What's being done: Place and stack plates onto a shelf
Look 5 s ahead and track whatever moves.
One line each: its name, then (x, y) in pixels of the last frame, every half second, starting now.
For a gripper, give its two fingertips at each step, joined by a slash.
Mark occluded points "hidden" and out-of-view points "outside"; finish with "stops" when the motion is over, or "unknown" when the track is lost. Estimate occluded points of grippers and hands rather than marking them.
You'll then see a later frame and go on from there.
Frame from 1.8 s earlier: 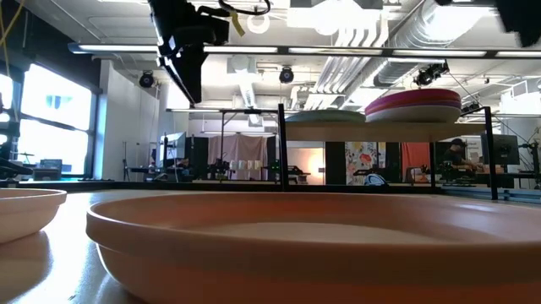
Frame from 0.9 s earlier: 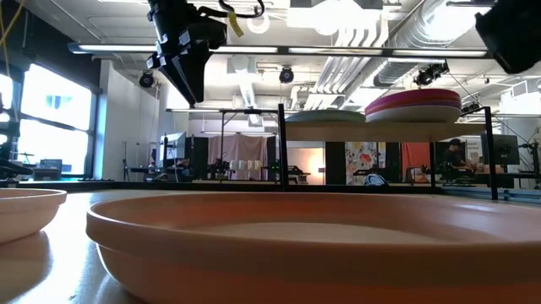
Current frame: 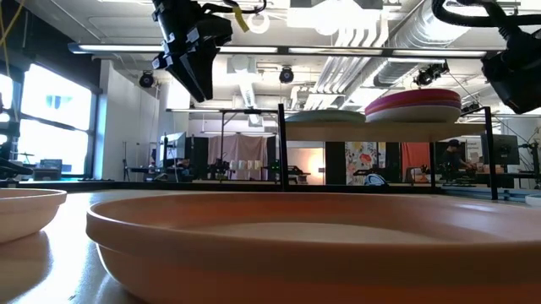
white plate: (536, 201) (512, 108) (416, 83) (320, 57) (323, 74) (326, 91) (328, 106) (327, 110) (326, 113) stops
robot's right gripper: outside outside outside (319, 34)/(319, 34) (319, 75)/(319, 75) (331, 98)/(331, 98) (331, 99)/(331, 99) (332, 99)/(333, 98) (322, 98)/(324, 98) (326, 117)/(328, 118) (326, 112)/(329, 112)

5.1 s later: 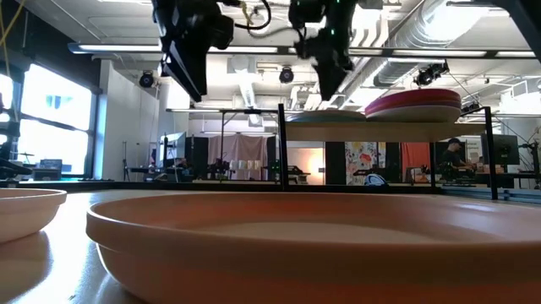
peach plate: (19, 215) (19, 215) (19, 215) (19, 215) (19, 215) (19, 215) (20, 215) (33, 195) (92, 145) (191, 90) (234, 71)
robot's left gripper: (200, 102)/(204, 97) (155, 87)/(151, 79) (85, 73)/(61, 62) (36, 158)/outside (54, 173)/(21, 175) (45, 190)/(8, 192) (32, 209)/(9, 212) (50, 186)/(49, 186) (129, 112)/(129, 112) (172, 73)/(172, 73) (200, 64)/(200, 64)
robot's right gripper: (324, 102)/(327, 103) (308, 48)/(312, 53) (323, 25)/(325, 32) outside/(334, 10) outside/(336, 5) outside/(337, 4) outside/(337, 4) outside/(337, 4) (327, 5)/(331, 12) (305, 18)/(311, 23) (271, 14)/(277, 17)

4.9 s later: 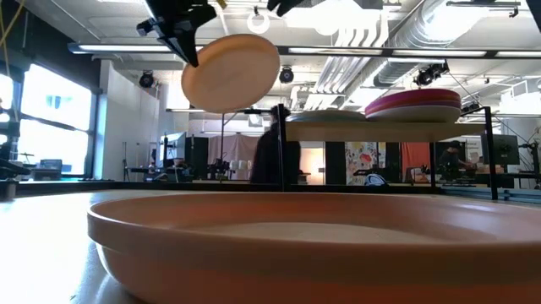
peach plate: (231, 73) (247, 60) (255, 53) (257, 50) (278, 53) (302, 60) (321, 85) (326, 104) (327, 109) stops
robot's left gripper: (196, 66)/(196, 66) (216, 54)/(216, 54) (222, 49)/(222, 49) (229, 50)/(231, 50) (237, 33)/(243, 30) (238, 26)/(243, 22) (236, 28)/(243, 24) (236, 29)/(242, 24) (236, 29)/(243, 24) (237, 29)/(243, 24) (230, 40)/(235, 34)
robot's right gripper: (272, 12)/(279, 16) (274, 23)/(280, 26) (280, 30)/(281, 31) (284, 34)/(284, 34) (294, 42)/(294, 42) (322, 52)/(322, 52) (336, 86)/(336, 86) (340, 107)/(340, 107) (340, 109)/(340, 109) (338, 108)/(341, 110) (339, 79)/(343, 84)

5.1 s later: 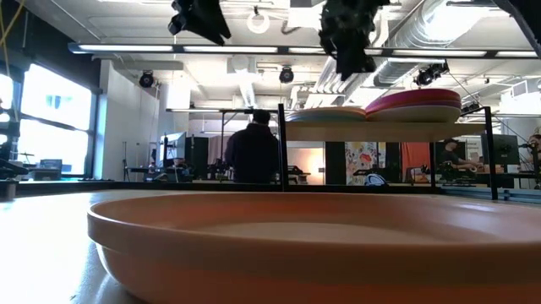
orange plate: (330, 247) (330, 247) (330, 247) (330, 247) (330, 247) (330, 247) (332, 246) (331, 202) (328, 147) (326, 92) (314, 65)
robot's left gripper: (225, 44)/(230, 39) (219, 48)/(224, 44) (220, 48)/(224, 44) (219, 48)/(224, 43) (216, 51)/(222, 46) (215, 52)/(221, 47) (215, 52)/(221, 47) (214, 53)/(220, 48) (211, 55)/(216, 50) stops
robot's right gripper: (339, 74)/(342, 80) (353, 61)/(355, 68) (420, 97)/(420, 103) (383, 97)/(386, 104) (361, 123)/(367, 129) (388, 190)/(391, 190) (389, 218)/(392, 216) (398, 224)/(398, 224) (386, 160)/(386, 160) (351, 84)/(351, 84) (347, 64)/(347, 64)

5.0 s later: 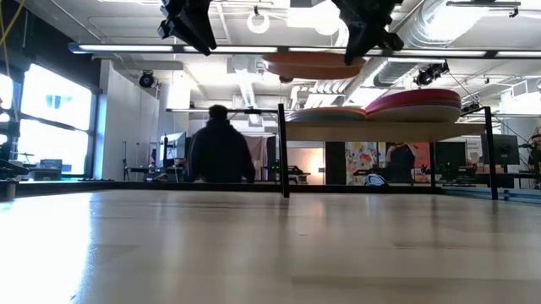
orange plate: (314, 65) (328, 84) (324, 104) (324, 107) stops
robot's left gripper: (210, 56)/(215, 51) (211, 55)/(214, 51) (211, 55)/(214, 52) (212, 55)/(215, 51) (211, 55)/(215, 51) (211, 55)/(215, 51) (211, 55)/(215, 51) (211, 55)/(215, 51) (211, 55)/(215, 51) (202, 68)/(206, 63) (182, 66)/(182, 59)
robot's right gripper: (347, 64)/(347, 64) (360, 81)/(360, 81) (356, 100)/(356, 100) (358, 106)/(358, 106) (356, 105)/(357, 106) (348, 102)/(356, 106) (342, 104)/(349, 108) (335, 116)/(343, 120) (335, 104)/(342, 108) (331, 52)/(335, 57) (313, 31)/(316, 38)

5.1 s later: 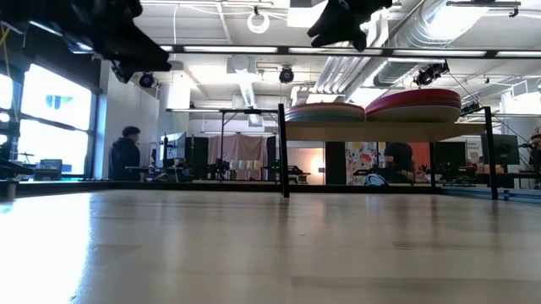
robot's left gripper: (175, 67)/(174, 59) (151, 70)/(147, 61) (143, 86)/(137, 78) (141, 94)/(136, 87) stops
robot's right gripper: (310, 35)/(313, 43) (323, 11)/(324, 22) outside (372, 8)/(370, 19) (416, 41)/(411, 51) (436, 68)/(428, 77) (437, 73)/(428, 82) stops

